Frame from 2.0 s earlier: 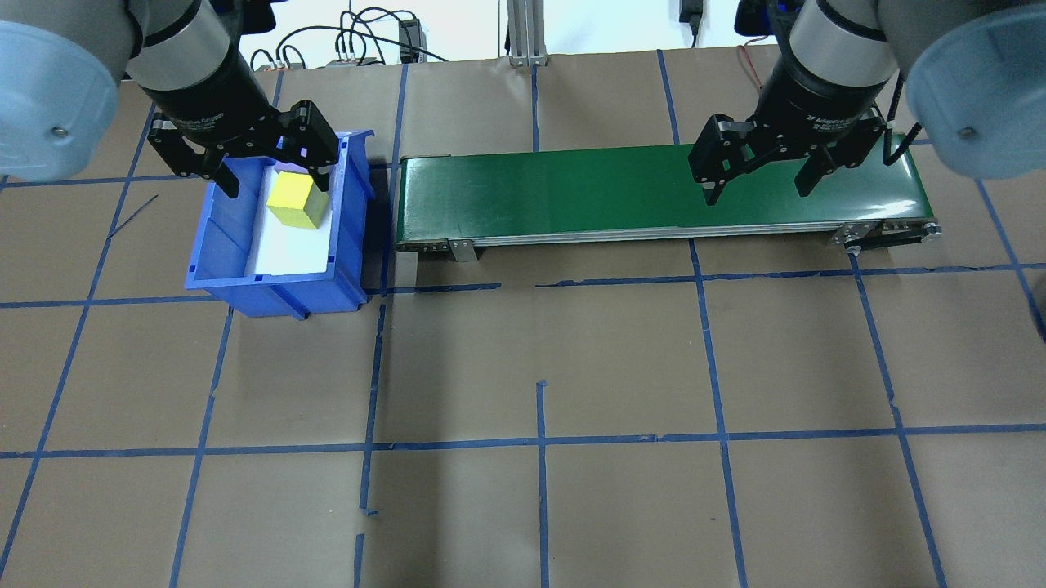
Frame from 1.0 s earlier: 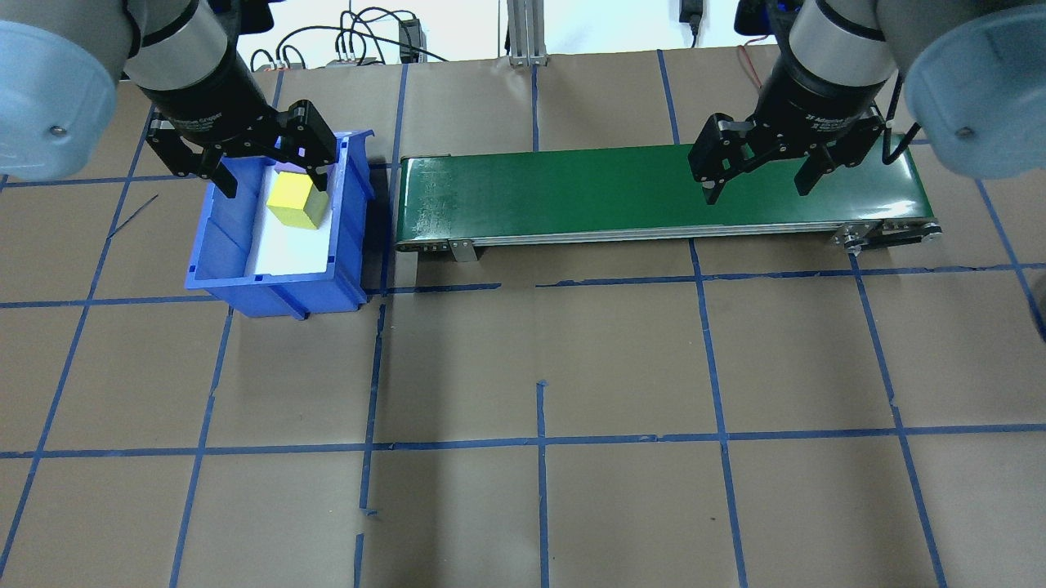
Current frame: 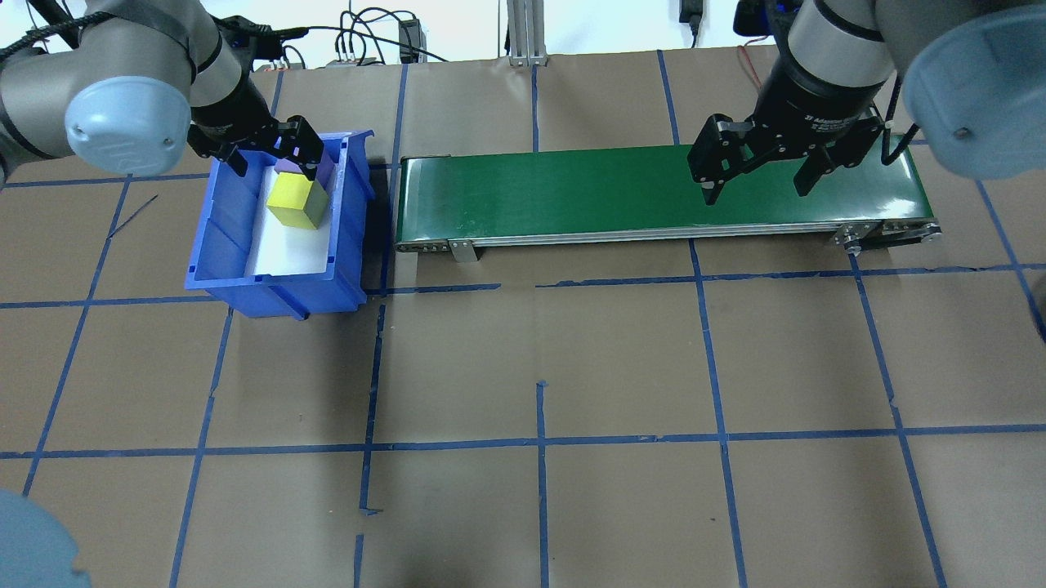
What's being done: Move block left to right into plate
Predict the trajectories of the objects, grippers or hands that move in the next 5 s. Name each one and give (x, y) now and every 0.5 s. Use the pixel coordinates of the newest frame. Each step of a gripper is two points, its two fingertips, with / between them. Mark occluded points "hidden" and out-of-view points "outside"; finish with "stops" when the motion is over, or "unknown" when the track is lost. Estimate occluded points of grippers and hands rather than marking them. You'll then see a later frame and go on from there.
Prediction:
yellow block: (297, 199) (297, 199) (297, 199) (297, 199) (296, 197) (271, 164) (341, 158) (401, 175) (424, 188) (441, 189) (460, 188)
robot's left gripper: (246, 171)/(311, 175) (250, 169)/(306, 176) (262, 184)/(315, 192) (275, 199)/(318, 206) (284, 206)/(313, 210) (255, 166)/(288, 171) (313, 156)/(349, 157) (394, 179)/(428, 182) (394, 186)/(452, 192) (391, 173)/(450, 180) (354, 134)/(417, 141)

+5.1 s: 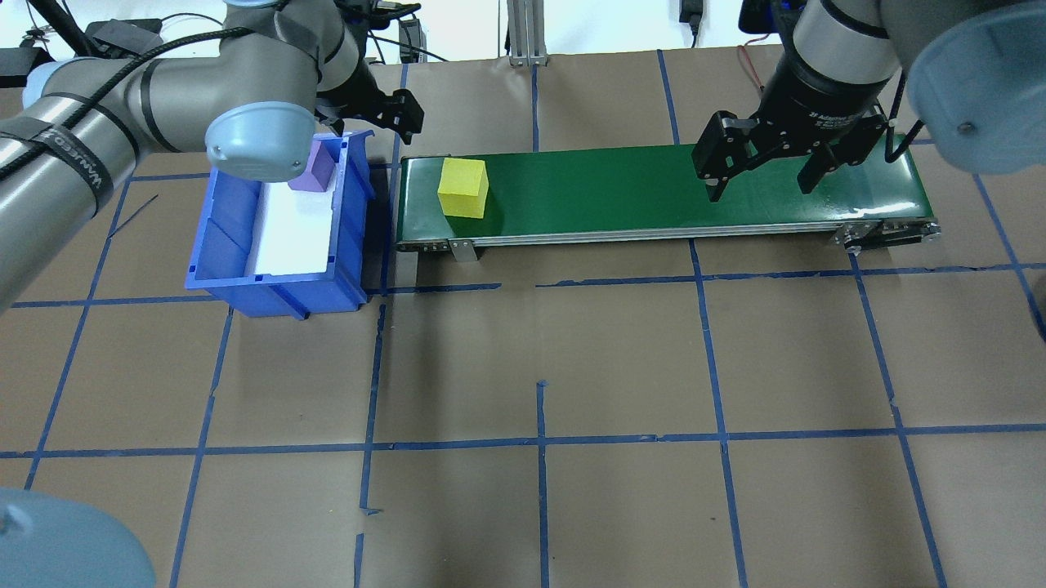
yellow block: (463, 188) (484, 186) (507, 185) (529, 184) (552, 183) (572, 183) (593, 181) (616, 180) (637, 178) (660, 178) (683, 176)
purple block: (306, 163) (306, 163) (306, 163) (306, 163) (305, 163) (301, 160) (314, 142) (376, 139) (425, 182) (440, 191) (462, 189)
robot's left gripper: (342, 131)/(406, 138) (254, 126)/(315, 137) (249, 129)/(304, 139) (270, 148)/(321, 155) (291, 163)/(324, 168) (291, 158)/(320, 161) (277, 129)/(310, 131) (361, 133)/(395, 132) (406, 180)/(451, 181) (402, 177)/(460, 178) (375, 155)/(441, 157)
robot's right gripper: (713, 194)/(799, 187) (743, 157)/(828, 150) (755, 128)/(828, 131) (754, 115)/(815, 120) (750, 130)/(808, 135) (748, 133)/(806, 138) (744, 130)/(801, 137) (762, 129)/(816, 141) (757, 135)/(809, 148) stops

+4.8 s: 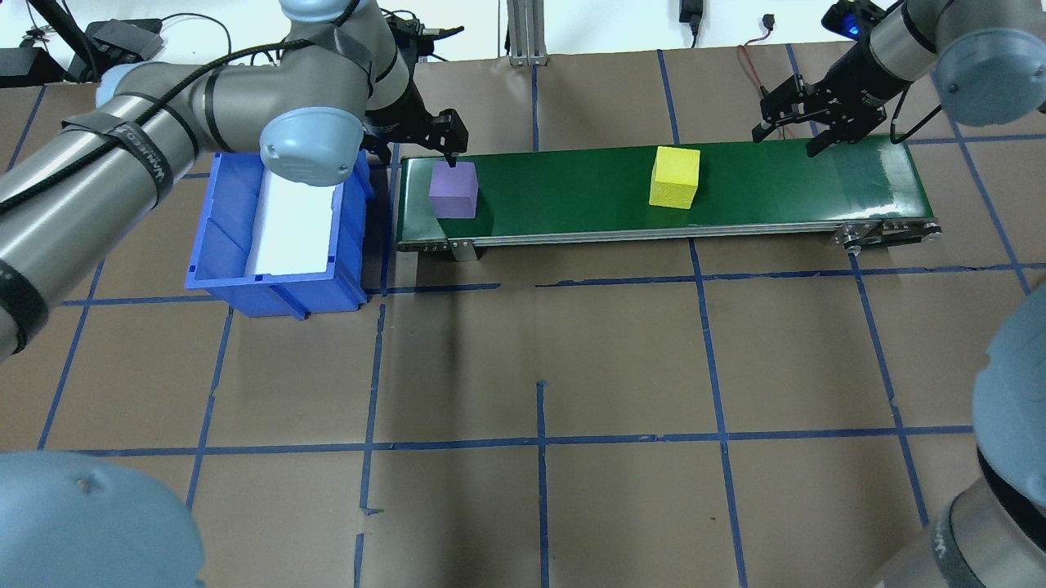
yellow block: (673, 176) (695, 176) (718, 175) (739, 174) (761, 173) (785, 172) (827, 171) (912, 184) (1007, 225) hidden hidden
purple block: (453, 189) (474, 188) (496, 186) (517, 186) (539, 186) (560, 185) (582, 184) (604, 182) (626, 181) (647, 180) (668, 180)
robot's left gripper: (392, 161)/(453, 163) (353, 159)/(426, 161) (297, 191)/(380, 196) (248, 190)/(335, 192) (231, 170)/(318, 167) (238, 161)/(325, 157) stops
robot's right gripper: (755, 138)/(806, 152) (755, 137)/(806, 151) (755, 137)/(806, 154) (754, 139)/(805, 156) (752, 141)/(802, 159) (760, 161)/(793, 170) (803, 168)/(820, 170) (890, 176)/(908, 175) outside outside outside

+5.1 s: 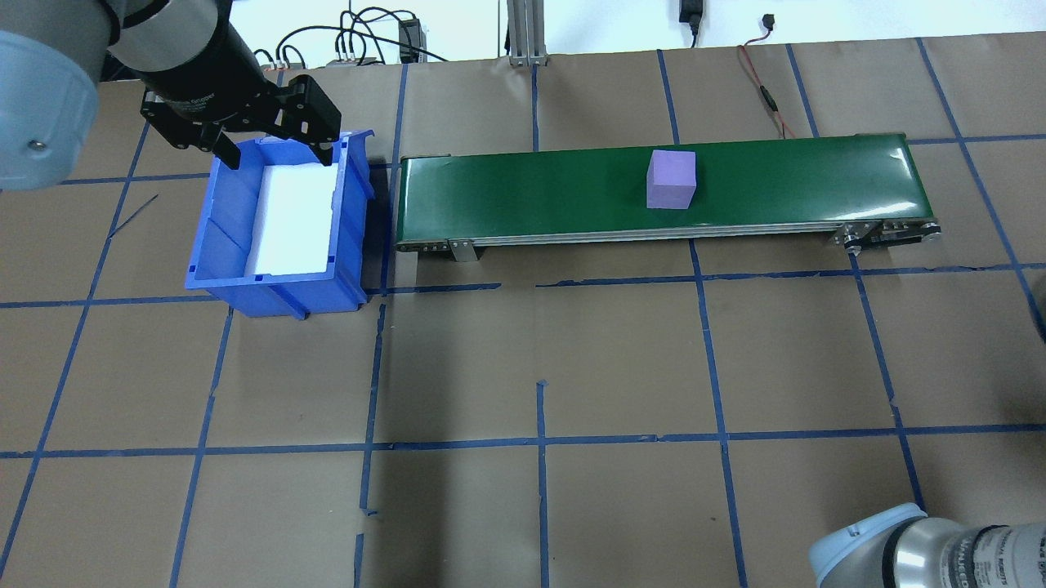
purple block: (670, 180) (693, 179) (715, 177) (737, 176) (759, 175) (781, 173) (805, 173) (830, 172) (843, 172) (891, 167) hidden
robot's right gripper: outside outside outside outside outside (917, 146)/(983, 151) (830, 137)/(888, 158) (811, 139)/(862, 160) (820, 178)/(836, 183) (872, 171)/(890, 172) (1019, 199)/(1038, 197)

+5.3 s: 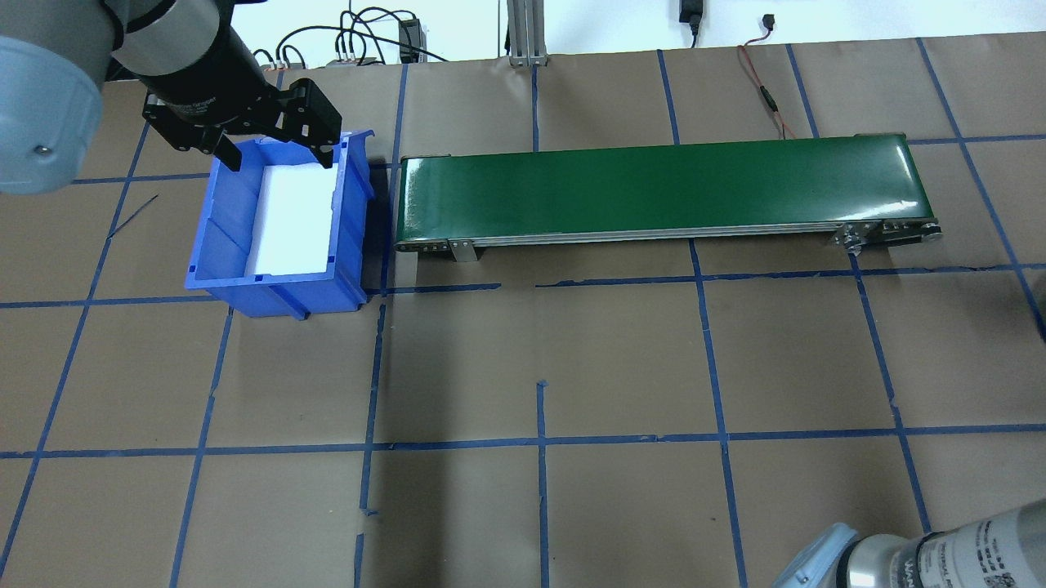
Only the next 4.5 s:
robot's right gripper: outside outside outside outside outside outside (887, 174)/(980, 164) (677, 191)/(770, 188) (713, 196)/(805, 193) (725, 194)/(818, 190)

